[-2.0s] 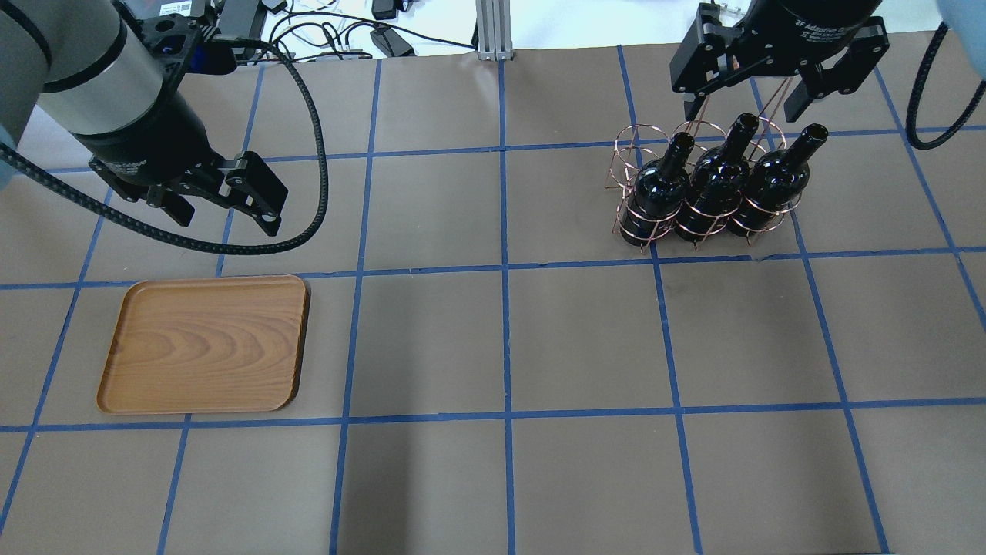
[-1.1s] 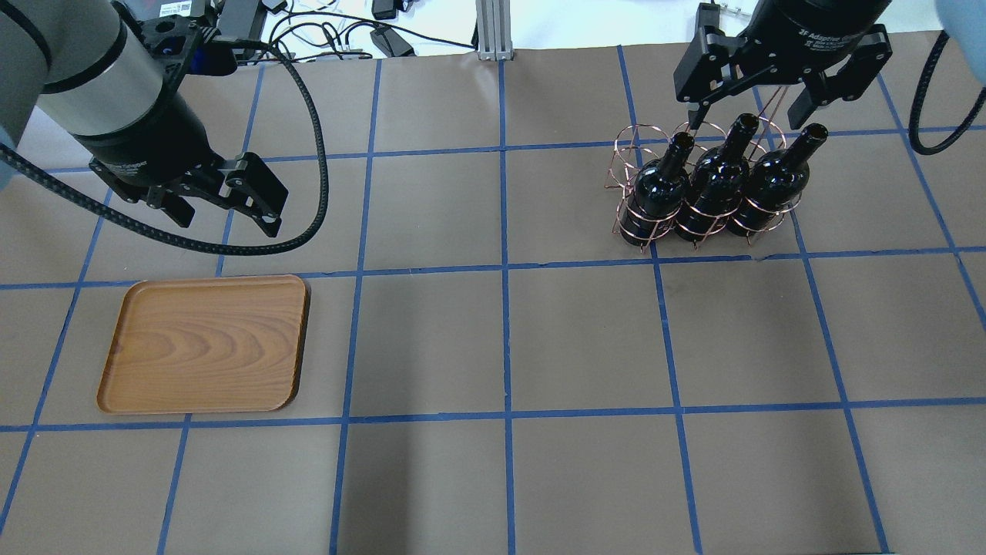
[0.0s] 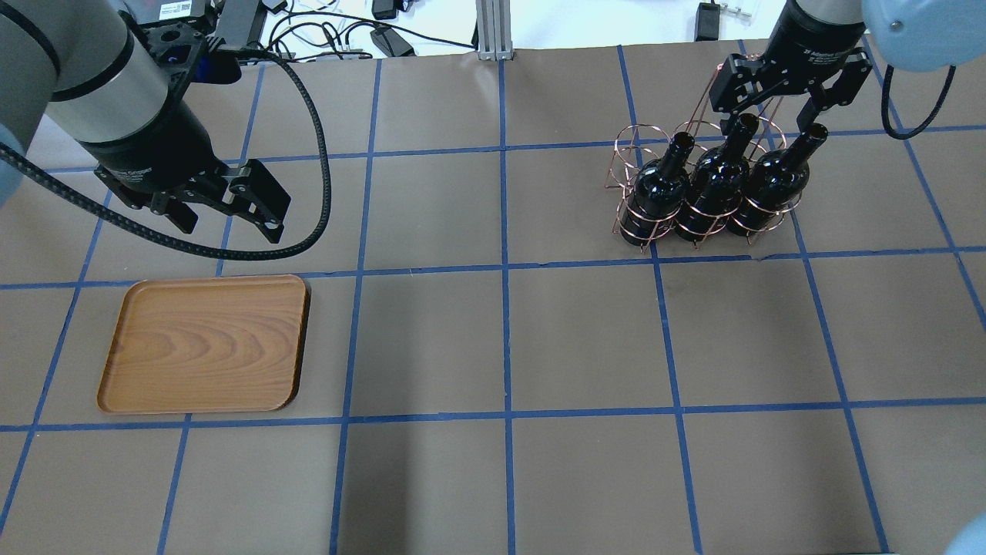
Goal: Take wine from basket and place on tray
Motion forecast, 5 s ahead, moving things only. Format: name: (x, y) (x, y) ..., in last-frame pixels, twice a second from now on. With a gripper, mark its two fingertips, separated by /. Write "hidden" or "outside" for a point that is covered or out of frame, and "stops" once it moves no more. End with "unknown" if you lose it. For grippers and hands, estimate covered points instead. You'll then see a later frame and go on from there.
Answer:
dark wine bottle: (715, 183) (715, 183) (715, 183) (718, 178) (737, 167) (738, 206) (632, 274) (525, 281) (431, 269) (376, 262) (362, 263)
robot's left gripper: (195, 226)/(275, 235) (190, 226)/(270, 236) (189, 229)/(269, 239) (191, 231)/(270, 241) (190, 232)/(269, 242) (186, 228)/(266, 237) (152, 210)/(231, 222) (100, 210)/(180, 218) (52, 223)/(133, 222) (39, 229)/(121, 226) (26, 233)/(108, 227)
robot's right gripper: (729, 128)/(801, 125) (721, 136)/(778, 134) (723, 138)/(759, 137) (730, 132)/(753, 132) (762, 79)/(791, 79) (775, 139)/(808, 141) (643, 221)/(674, 226) (511, 238)/(538, 245) (408, 214)/(431, 225) (359, 215)/(380, 227) (346, 218)/(366, 230)

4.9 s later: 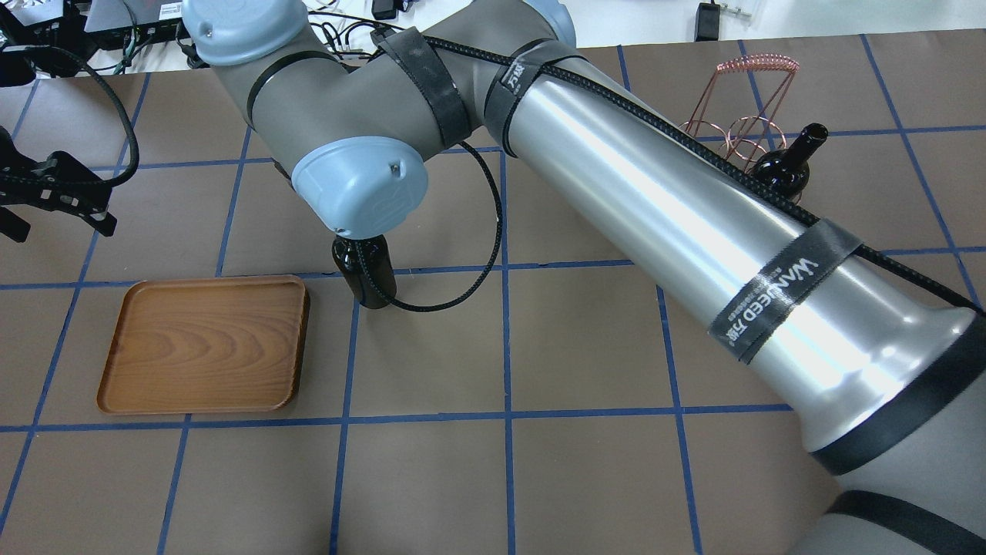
robot's left gripper: (27, 233)/(109, 227) (26, 233)/(107, 227) (26, 232)/(106, 228) (27, 233)/(107, 229) (60, 221)/(141, 216) (193, 199)/(271, 199) (273, 213)/(346, 217) (313, 234)/(378, 236) (323, 246)/(374, 248) (333, 250)/(367, 251) (349, 250)/(351, 250)
robot's right gripper: (346, 218)/(366, 230) (348, 221)/(367, 233) (346, 220)/(374, 236) (339, 191)/(397, 223) (441, 159)/(516, 183) (618, 146)/(709, 148) (717, 127)/(813, 124) (728, 127)/(826, 121) stops

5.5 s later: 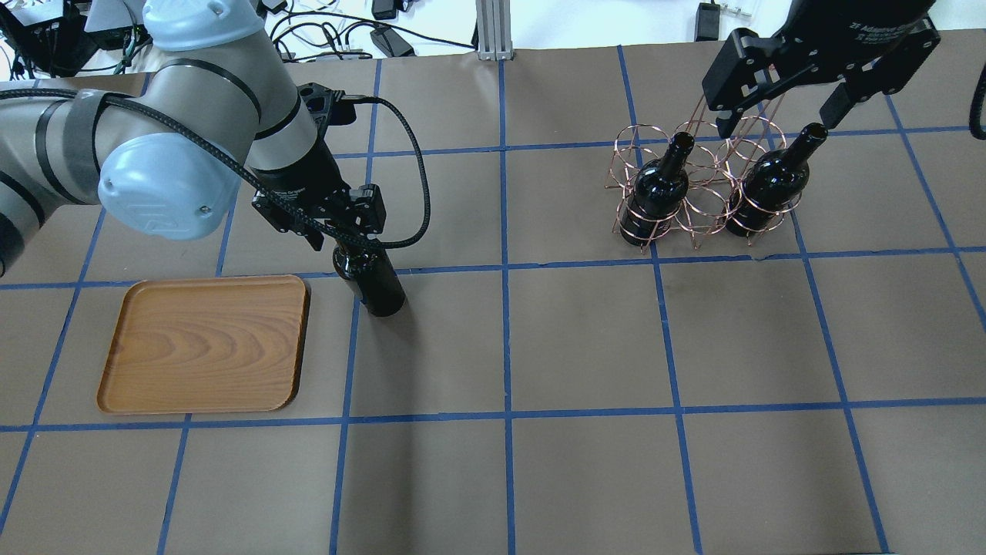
dark wine bottle: (367, 268) (367, 268) (368, 268) (370, 267) (334, 252) (287, 245) (223, 270) (200, 286) (177, 302) (154, 317) (156, 317)
robot's left gripper: (323, 244)/(368, 245) (309, 232)/(373, 233) (328, 243)/(362, 243) (335, 243)/(358, 243) (315, 226)/(338, 227) (240, 212)/(263, 212) (166, 235)/(188, 236) (114, 264)/(135, 265) (88, 282)/(111, 282) stops

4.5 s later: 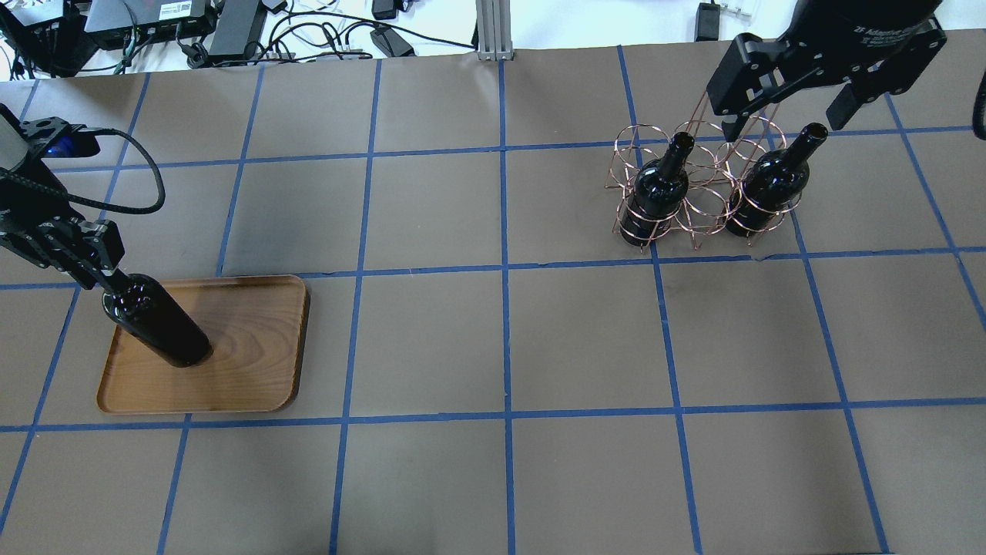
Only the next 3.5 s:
dark wine bottle: (154, 318) (156, 317) (158, 316) (161, 309) (165, 299) stops
robot's left gripper: (93, 283)/(115, 283) (96, 282)/(118, 282) (98, 282)/(120, 282) (93, 280)/(119, 281) (74, 275)/(122, 276) (62, 233)/(138, 231) (155, 194)/(237, 196) (208, 198)/(290, 205)

